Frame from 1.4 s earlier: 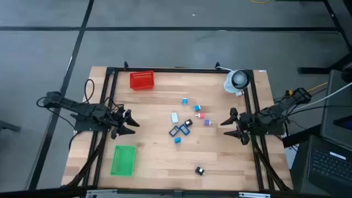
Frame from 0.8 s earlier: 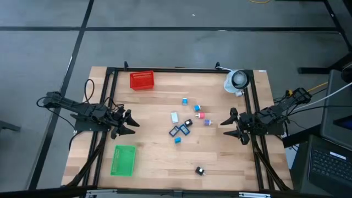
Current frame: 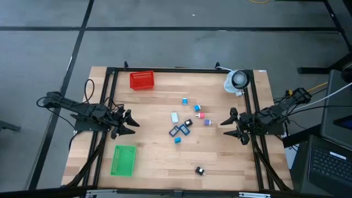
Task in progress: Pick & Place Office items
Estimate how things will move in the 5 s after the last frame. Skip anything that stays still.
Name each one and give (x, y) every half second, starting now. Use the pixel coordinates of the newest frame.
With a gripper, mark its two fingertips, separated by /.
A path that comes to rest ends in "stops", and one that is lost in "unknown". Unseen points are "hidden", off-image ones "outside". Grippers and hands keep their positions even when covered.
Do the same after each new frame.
robot's left gripper: (140, 127)/(136, 133) (140, 127)/(136, 133) (141, 118)/(140, 124) (139, 103)/(140, 110) (138, 103)/(137, 109) (138, 101)/(140, 106) (148, 109)/(150, 118) (173, 114)/(175, 124) (181, 122)/(182, 132) (176, 128)/(179, 138) (176, 131)/(178, 140)
robot's right gripper: (224, 133)/(221, 125) (224, 134)/(221, 124) (224, 133)/(221, 124) (224, 113)/(225, 105) (231, 94)/(236, 91) (231, 94)/(237, 90) (228, 96)/(232, 91) (227, 97)/(231, 91) stops

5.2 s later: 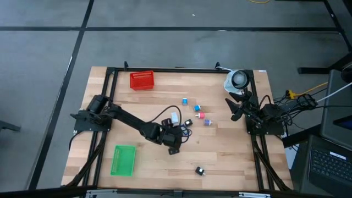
small cyan stamp: hidden hidden hidden hidden hidden (185, 134) (165, 140) (140, 149) (127, 150) hidden (125, 155)
robot's left gripper: (177, 130)/(179, 140) (175, 135)/(174, 144) (178, 135)/(177, 145) (176, 137)/(174, 146) (176, 139)/(175, 144) (186, 135)/(185, 141) (161, 123)/(162, 130) (141, 148)/(139, 153) (129, 149)/(129, 154) (129, 146)/(129, 155) (150, 123)/(152, 131)

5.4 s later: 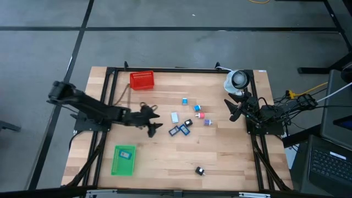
dark navy stamp: (174, 131) (174, 131) hidden hidden hidden hidden (178, 129) (148, 141) (134, 156) (126, 159) (124, 165)
robot's left gripper: (160, 117)/(163, 124) (173, 120)/(176, 129) (172, 123)/(176, 131) (174, 125)/(178, 133) (172, 126)/(177, 133) (173, 128)/(175, 132) (178, 126)/(178, 132) (150, 139)/(150, 145) (135, 157)/(134, 162) (123, 157)/(124, 162) (124, 163)/(125, 169)

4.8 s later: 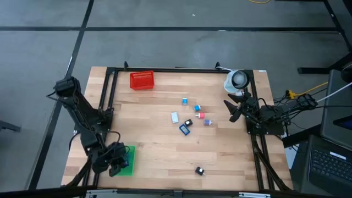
robot's left gripper: (125, 162)/(125, 167) (125, 161)/(127, 169) (142, 141)/(143, 150) (165, 116)/(164, 125) (171, 108)/(167, 116) (178, 113)/(172, 118) (177, 114)/(170, 118) (182, 118)/(177, 123) (177, 115)/(173, 119) (174, 120)/(174, 122) (179, 117)/(179, 118)

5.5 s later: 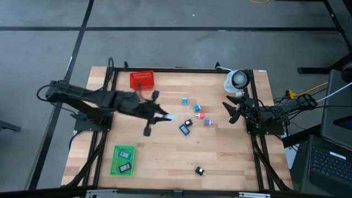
pale blue stamp: (170, 117) (156, 129) (142, 140) (130, 151) (128, 155) (125, 160) stops
robot's left gripper: (172, 116)/(171, 118) (154, 127)/(154, 129) (138, 143)/(138, 145) (133, 154)/(133, 156) (129, 160)/(129, 162) (132, 157)/(130, 165) (145, 144)/(144, 152) (160, 119)/(159, 126) (169, 120)/(166, 126) (178, 120)/(175, 125) (180, 121)/(176, 125)

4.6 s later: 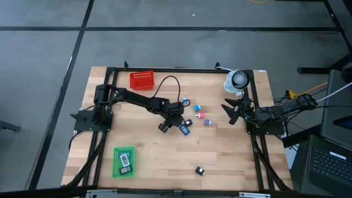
royal blue stamp: (184, 130) (186, 131) (187, 133) (188, 134) (188, 135) (188, 136) (189, 135) (198, 135) (182, 135) (159, 137) (139, 146)
robot's left gripper: (179, 120)/(175, 125) (180, 121)/(176, 125) (186, 124)/(182, 129) (184, 131)/(179, 136) (184, 133)/(180, 140) (189, 131)/(187, 140) (188, 130)/(186, 137) (194, 133)/(193, 138) (197, 127)/(194, 133) (159, 135)/(156, 140) (138, 147)/(136, 153)

